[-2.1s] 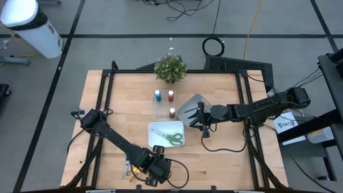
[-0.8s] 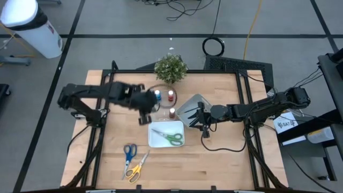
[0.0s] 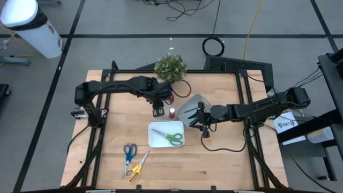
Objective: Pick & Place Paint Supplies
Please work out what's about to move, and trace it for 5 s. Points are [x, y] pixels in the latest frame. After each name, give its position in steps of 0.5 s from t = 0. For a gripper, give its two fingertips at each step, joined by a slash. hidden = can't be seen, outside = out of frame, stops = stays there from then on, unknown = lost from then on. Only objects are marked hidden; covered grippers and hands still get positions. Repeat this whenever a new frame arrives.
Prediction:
blue-handled scissors: [129, 159] [129, 159] [129, 159] [129, 159] [129, 159] [129, 159] [129, 159] [129, 159] [128, 155] [126, 150] [126, 146]
robot's left gripper: [160, 100]/[161, 105] [158, 109]/[159, 113] [159, 109]/[160, 114] [157, 108]/[158, 115] [154, 104]/[156, 110] [140, 127]/[143, 133] [131, 143]/[136, 146] [131, 147]/[136, 149] [128, 150]/[134, 152] [125, 142]/[129, 143] [132, 134]/[132, 134]

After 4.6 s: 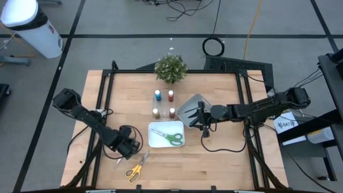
blue-handled scissors: [126, 148] [126, 146] [126, 143] [125, 141] [125, 141] [125, 141] [124, 141] [124, 141] [125, 140] stops
robot's left gripper: [127, 140]/[129, 141] [132, 133]/[132, 133] [131, 132]/[133, 133] [131, 132]/[136, 134] [131, 131]/[137, 133] [131, 132]/[136, 134] [131, 132]/[136, 133] [131, 133]/[136, 134] [128, 134]/[134, 136] [130, 134]/[135, 135] [131, 134]/[132, 134]

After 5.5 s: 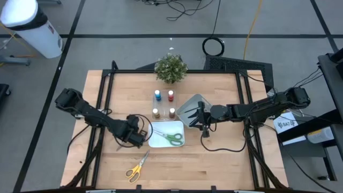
blue-handled scissors: [128, 137] [128, 135] [124, 132] [123, 131] [123, 131] [125, 135] [131, 142] [134, 146] stops
robot's left gripper: [133, 128]/[133, 128] [132, 122]/[132, 122] [123, 129]/[128, 130] [120, 130]/[129, 133] [121, 130]/[125, 132] [123, 135]/[126, 138] [131, 147]/[132, 147] [134, 146]/[134, 146] [138, 139]/[138, 139] [139, 137]/[139, 137] [139, 135]/[141, 138]

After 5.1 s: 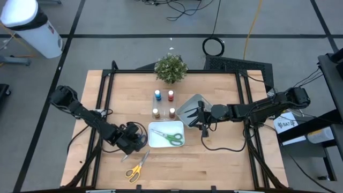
blue-handled scissors: [134, 146] [135, 145] [135, 144] [138, 143] [140, 144] [140, 144] [140, 145] [140, 146] [135, 143] [129, 139] [126, 137]
robot's left gripper: [138, 136]/[141, 139] [137, 136]/[141, 139] [140, 135]/[143, 139] [143, 139]/[146, 143] [141, 139]/[144, 143] [140, 141]/[141, 143] [140, 140]/[141, 140] [140, 138]/[141, 139] [143, 137]/[144, 138] [133, 134]/[135, 136] [127, 140]/[131, 144]

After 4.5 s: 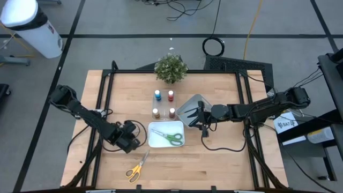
blue-handled scissors: [129, 139] [126, 137] [124, 136] [122, 135] [121, 134] [121, 133] [121, 133] [123, 132] [128, 132] stops
robot's left gripper: [133, 134]/[135, 136] [127, 140]/[131, 144] [118, 138]/[123, 142] [114, 134]/[118, 138] [114, 135]/[117, 139] [118, 135]/[119, 137] [121, 136]/[122, 137] [125, 132]/[125, 132] [121, 117]/[127, 118] stops

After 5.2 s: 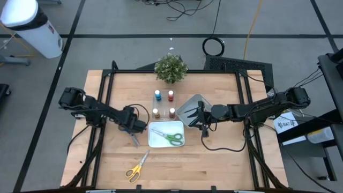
blue-handled scissors: [129, 132] [125, 131] [123, 130] [132, 131] [133, 132] [131, 130] [128, 126] [130, 125] [130, 127] [131, 135] [132, 135]
robot's left gripper: [123, 119]/[128, 121] [127, 119]/[128, 120] [128, 118]/[128, 118] [133, 115]/[133, 115] [131, 124]/[133, 126] [127, 125]/[129, 133] [126, 124]/[127, 131] [127, 126]/[127, 128] [128, 132]/[129, 133] [128, 133]/[128, 133] [126, 136]/[126, 136]
robot's right gripper: [187, 125]/[187, 118] [187, 125]/[187, 118] [188, 125]/[187, 118] [188, 125]/[187, 118] [188, 125]/[187, 118] [182, 126]/[182, 119] [179, 126]/[179, 119] [179, 128]/[178, 121] [179, 128]/[178, 121] [178, 128]/[178, 121] [159, 131]/[159, 123]

